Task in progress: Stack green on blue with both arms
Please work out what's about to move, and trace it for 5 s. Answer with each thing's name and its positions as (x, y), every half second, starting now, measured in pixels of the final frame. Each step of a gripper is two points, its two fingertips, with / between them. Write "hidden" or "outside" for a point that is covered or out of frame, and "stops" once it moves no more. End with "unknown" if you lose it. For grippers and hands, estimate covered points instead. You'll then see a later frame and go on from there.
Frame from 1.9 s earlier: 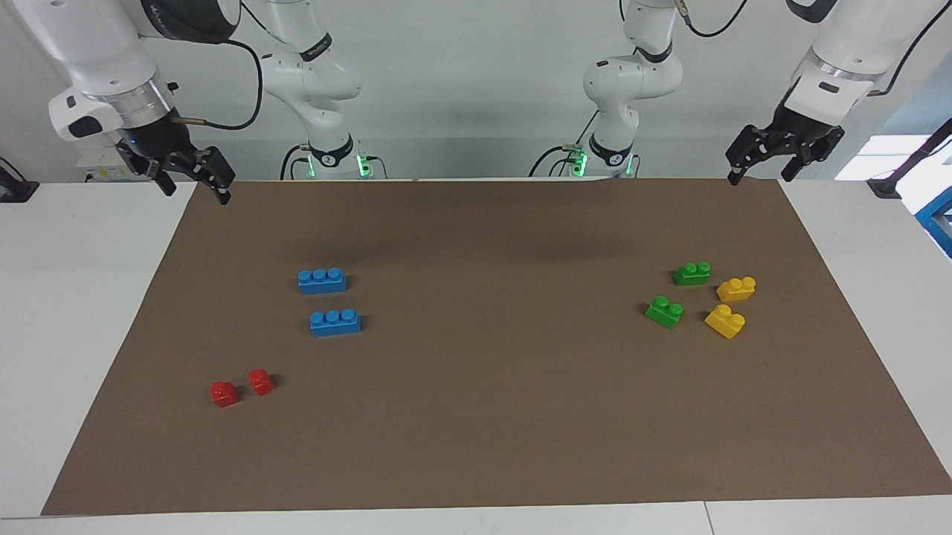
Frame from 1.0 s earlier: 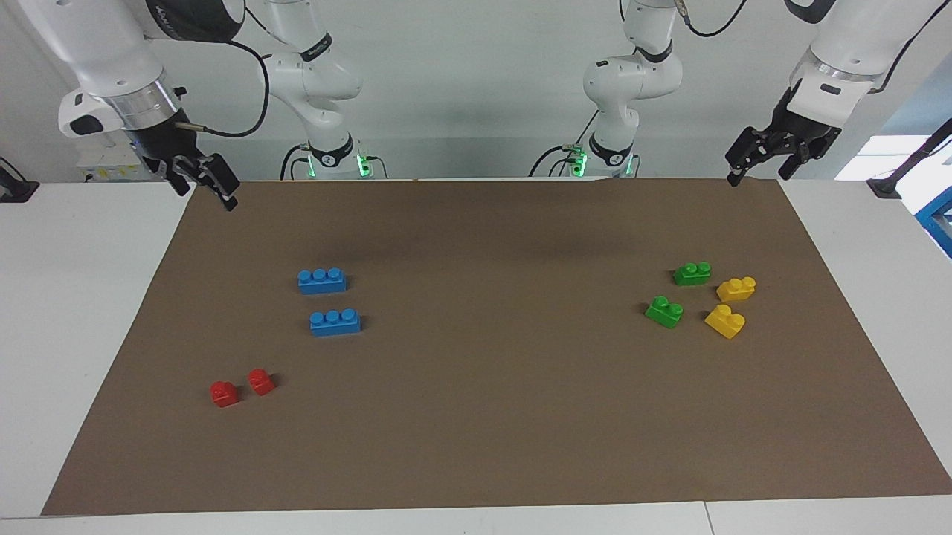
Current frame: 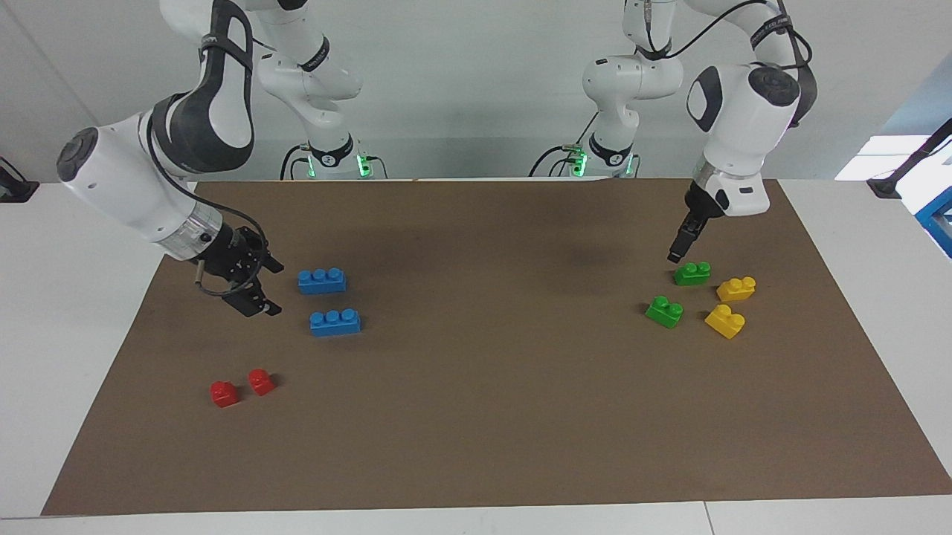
blue brick: (335, 322) (335, 322) (335, 322) (335, 322) (335, 322) (335, 322) (336, 322) (338, 320) (364, 311) (420, 301) (462, 296)
green brick: (663, 312) (663, 312) (663, 312) (663, 312) (664, 312) (665, 308) (666, 308) (668, 303) (648, 282) (620, 263) (590, 251)
robot's left gripper: (676, 258)/(692, 231) (661, 299)/(671, 270) (664, 309)/(673, 280) (664, 319)/(673, 290) (664, 324)/(671, 296) (669, 320)/(672, 308) (670, 321)/(673, 310) (680, 317)/(680, 304) (661, 294)/(656, 279) (627, 274)/(622, 260) (585, 258)/(581, 245)
robot's right gripper: (278, 271)/(276, 309) (304, 277)/(304, 316) (310, 279)/(310, 318) (310, 285)/(310, 322) (312, 298)/(312, 335) (319, 305)/(319, 341) (325, 309)/(325, 343) (327, 318)/(329, 335) (349, 311)/(351, 324) (409, 297)/(410, 310) (462, 292)/(463, 305)

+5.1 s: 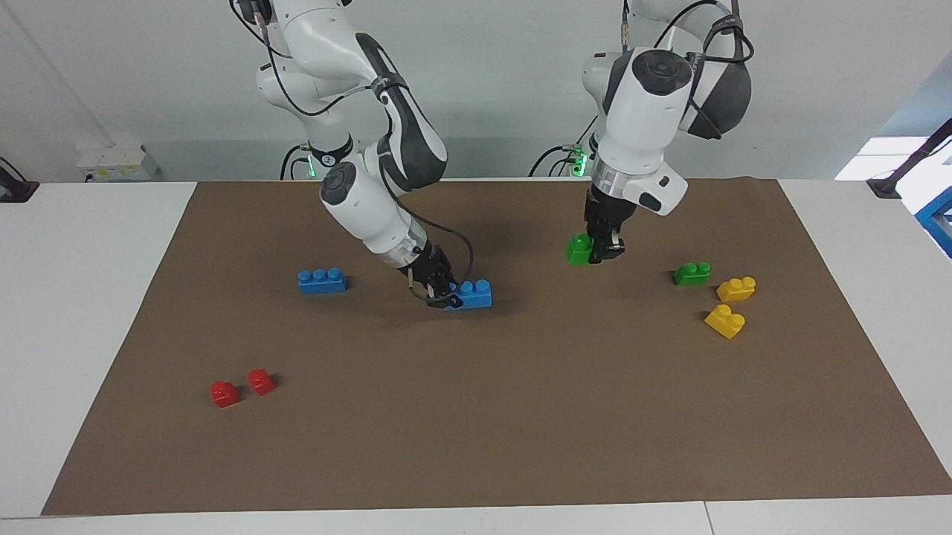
blue brick: (469, 296) (477, 300) (483, 305) stops
green brick: (585, 250) (544, 245) (521, 245) (514, 249) (509, 264) (501, 280) (497, 291) (496, 295) stops
robot's left gripper: (578, 256)/(573, 242) (544, 252)/(540, 239) (530, 256)/(526, 244) (524, 261)/(521, 249) (519, 275)/(515, 263) (511, 291)/(507, 279) (507, 302)/(504, 290) (505, 305)/(501, 293) stops
robot's right gripper: (464, 292)/(465, 305) (466, 296)/(467, 309) (475, 302)/(476, 314) stops

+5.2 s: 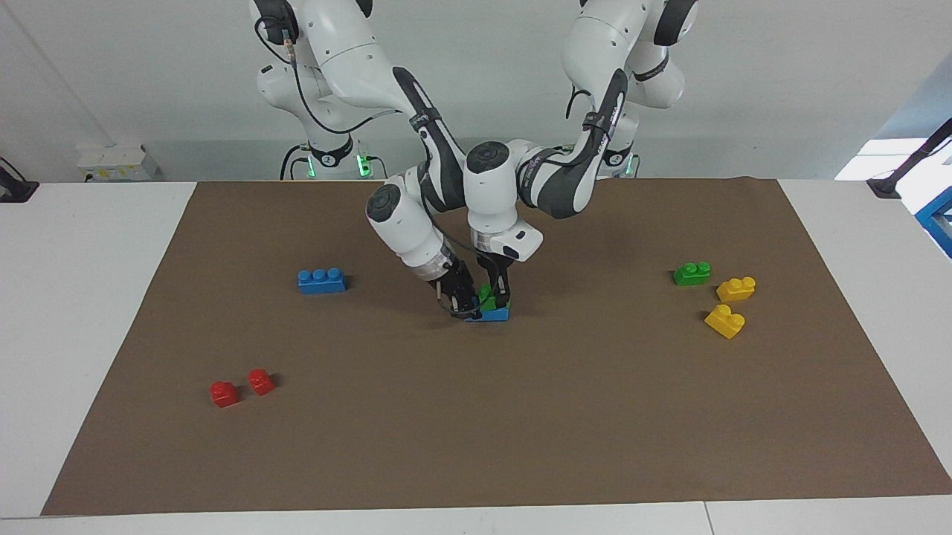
robot's left gripper: (501, 307)/(498, 296) (506, 314)/(500, 295) (524, 315)/(515, 284) (579, 311)/(573, 278) (624, 316)/(629, 282) (668, 295)/(692, 267) (710, 246)/(749, 230) (720, 205)/(764, 193) (722, 191)/(771, 184) stops
robot's right gripper: (478, 306)/(479, 318) (478, 306)/(479, 318) (478, 305)/(478, 320) (473, 301)/(473, 331) (448, 297)/(444, 332) (378, 278)/(390, 307) (293, 246)/(331, 259) (233, 199)/(283, 203) (212, 191)/(265, 192) (199, 189)/(253, 193) (193, 190)/(247, 195)

